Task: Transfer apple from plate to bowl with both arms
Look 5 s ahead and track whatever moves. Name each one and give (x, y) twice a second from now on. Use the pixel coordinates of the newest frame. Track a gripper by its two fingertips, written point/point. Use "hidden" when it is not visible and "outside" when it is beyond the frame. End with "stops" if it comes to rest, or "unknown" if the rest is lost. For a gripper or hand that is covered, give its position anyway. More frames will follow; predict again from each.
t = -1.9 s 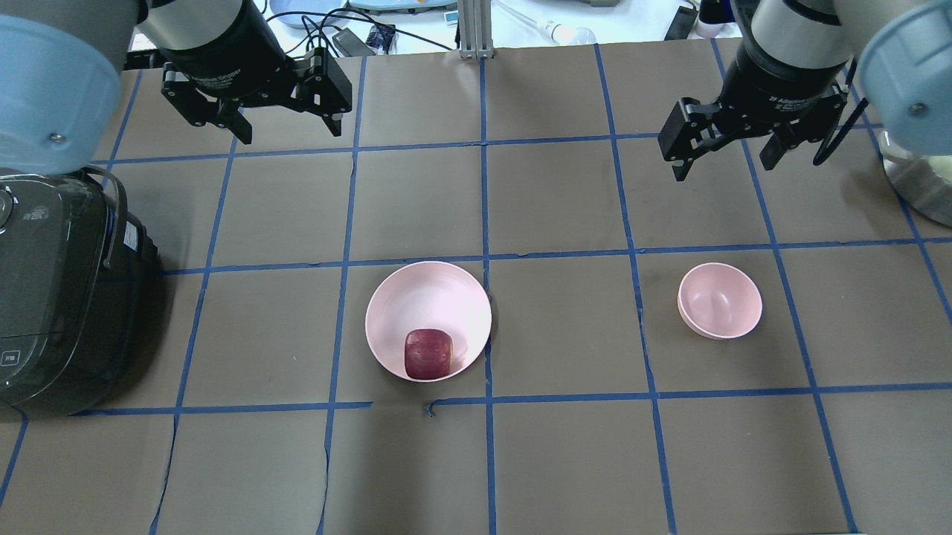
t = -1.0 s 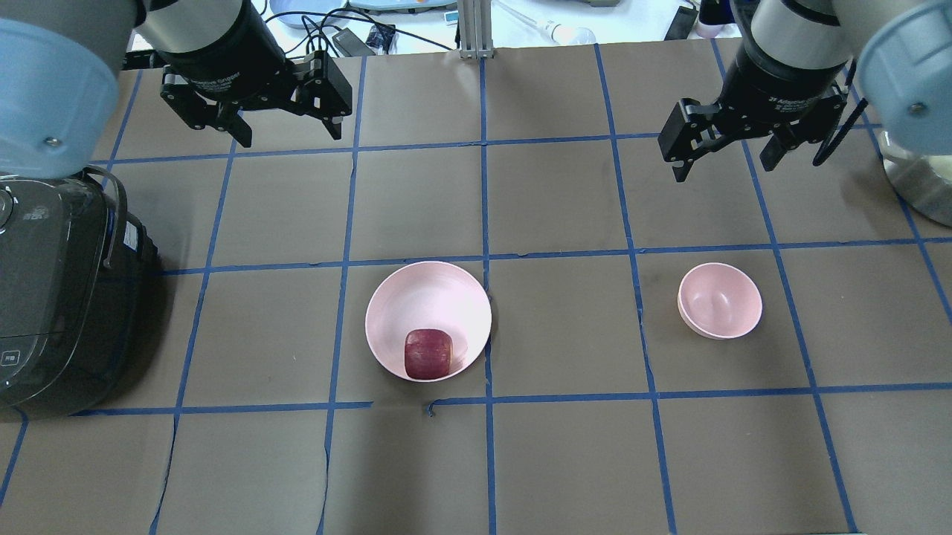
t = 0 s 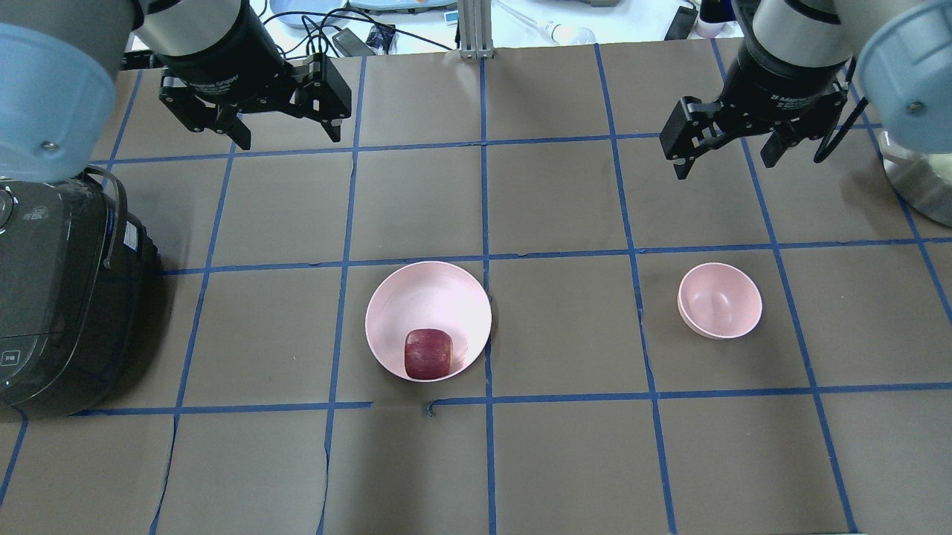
red apple: (427, 354) (427, 354) (427, 354) (427, 354) (427, 354) (427, 354) (430, 346) (434, 337) (440, 291) (446, 238) (450, 223)
small pink bowl: (720, 300) (720, 300) (720, 300) (720, 300) (720, 300) (720, 300) (720, 300) (720, 300) (720, 300) (716, 277) (654, 251)
robot's left gripper: (252, 142)/(334, 134) (252, 141)/(334, 133) (275, 164)/(351, 156) (348, 236)/(417, 225) (384, 300)/(446, 291) (395, 338)/(454, 333) (404, 355)/(461, 350) (416, 352)/(459, 348) (419, 292)/(464, 287) (425, 241)/(471, 234) (427, 226)/(473, 218)
robot's right gripper: (680, 171)/(760, 161) (680, 172)/(760, 162) (681, 173)/(760, 163) (681, 172)/(761, 163) (712, 170)/(788, 160) (760, 195)/(826, 185) (757, 247)/(814, 240) (733, 283)/(784, 278) (731, 299)/(760, 297) (744, 283)/(746, 283) (684, 258)/(687, 258)

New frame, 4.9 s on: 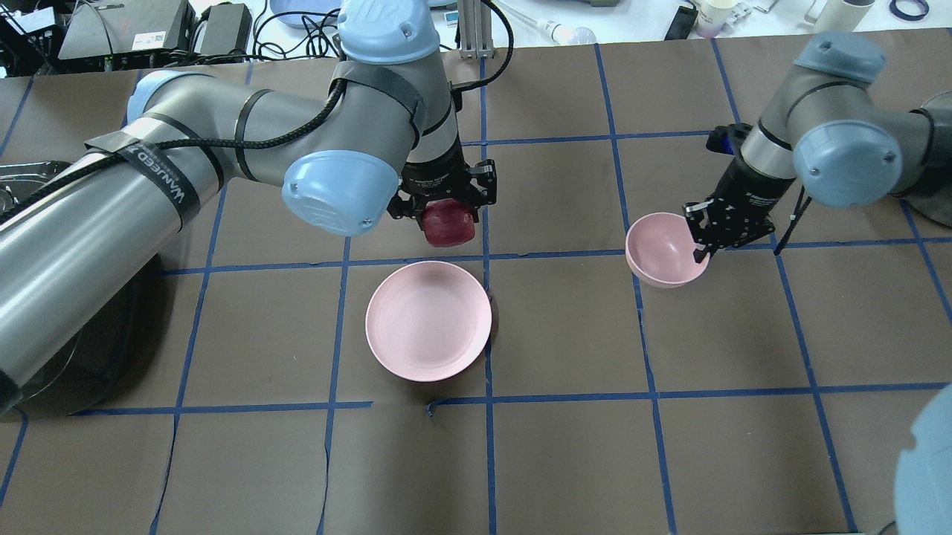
red apple: (448, 221) (465, 230) (473, 234) (479, 238) (502, 246) (540, 269) (550, 283) stops
small pink bowl: (666, 250) (579, 256) (560, 268) (548, 280) stops
robot's left gripper: (427, 225)/(473, 217) (441, 235)/(487, 222) (455, 243)/(500, 228) (456, 246)/(501, 230) (474, 253)/(517, 236) (519, 276)/(559, 259) (529, 290)/(567, 274) (522, 289)/(572, 270) (502, 261)/(559, 243) (434, 232)/(506, 224) (335, 194)/(414, 187)
robot's right gripper: (699, 259)/(701, 259) (610, 262)/(613, 263) (576, 282)/(578, 282) (565, 279)/(596, 283) (616, 239)/(672, 247) (668, 222)/(729, 231) (676, 223)/(739, 231) (681, 220)/(744, 222) (687, 207)/(753, 209) (701, 181)/(774, 183) (673, 181)/(750, 184)

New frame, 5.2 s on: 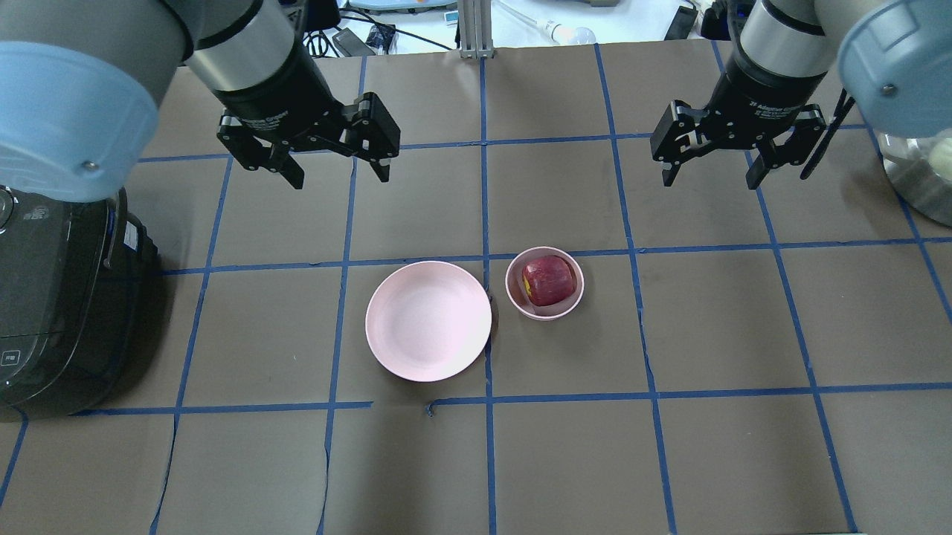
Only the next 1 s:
robot's left gripper: (303, 182)/(382, 174) (246, 163)/(325, 158) (240, 167)/(319, 161)

